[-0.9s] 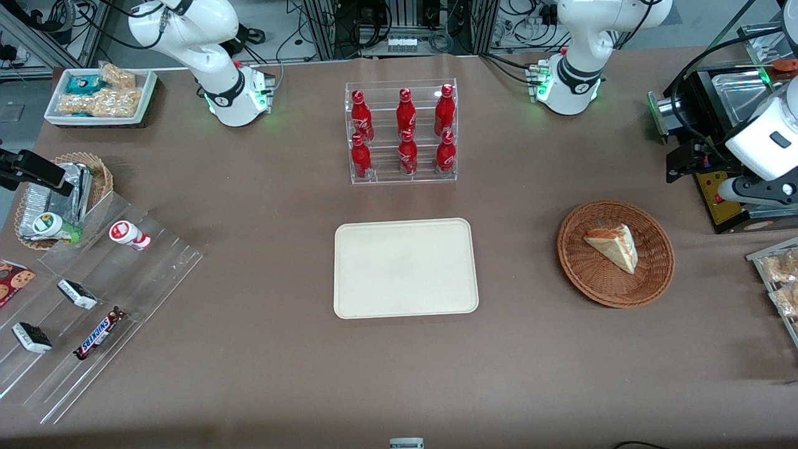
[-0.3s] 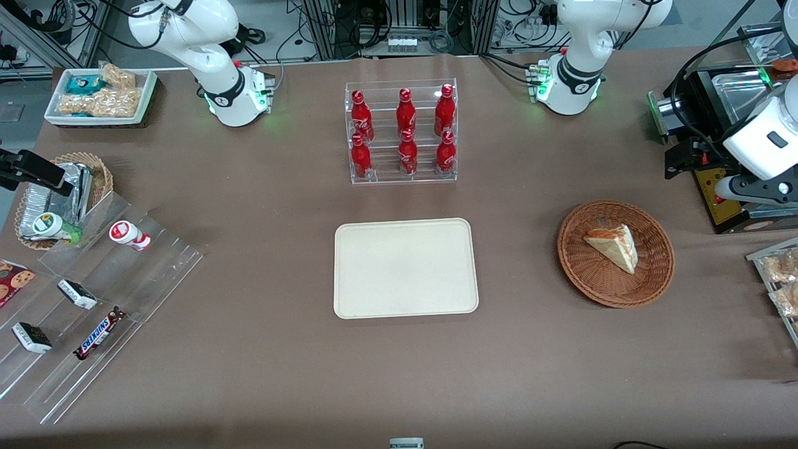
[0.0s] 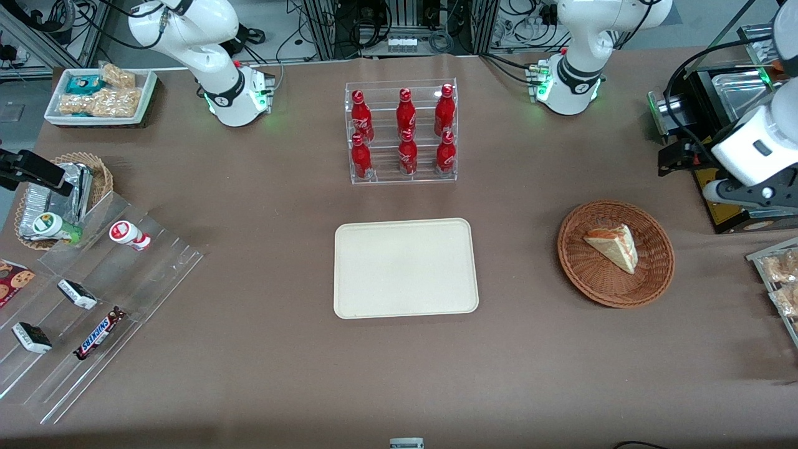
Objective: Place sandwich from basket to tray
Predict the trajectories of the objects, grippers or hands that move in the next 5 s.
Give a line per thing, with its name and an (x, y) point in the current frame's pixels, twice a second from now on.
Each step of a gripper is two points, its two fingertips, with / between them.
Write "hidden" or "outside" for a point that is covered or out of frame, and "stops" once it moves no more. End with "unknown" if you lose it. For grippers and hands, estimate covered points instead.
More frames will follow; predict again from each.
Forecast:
triangular sandwich: (615, 246) (615, 246) (615, 246) (615, 246) (614, 246) (599, 250) (545, 256) (451, 253) (419, 258) (408, 258) (405, 258)
gripper: (662, 172)/(715, 178) (635, 200)/(680, 203) (620, 226)/(658, 219) (617, 250)/(639, 225) (613, 257)/(625, 230) (618, 250)/(621, 242) (555, 254)/(557, 251) (450, 248)/(453, 246) (416, 249)/(420, 248) (408, 248)/(412, 248) (402, 251)/(413, 249)

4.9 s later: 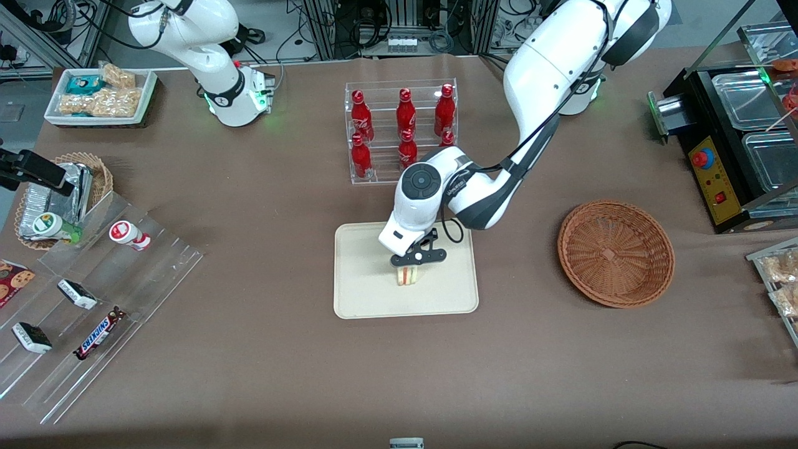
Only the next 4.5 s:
gripper: (405, 250)/(411, 249) (390, 253)/(421, 249) (417, 250)/(454, 241) (457, 239)/(497, 226) (515, 233)/(558, 220) (569, 225)/(613, 214) (617, 203)/(662, 196) (664, 178)/(712, 173) (669, 177)/(719, 174) (666, 175)/(719, 182)

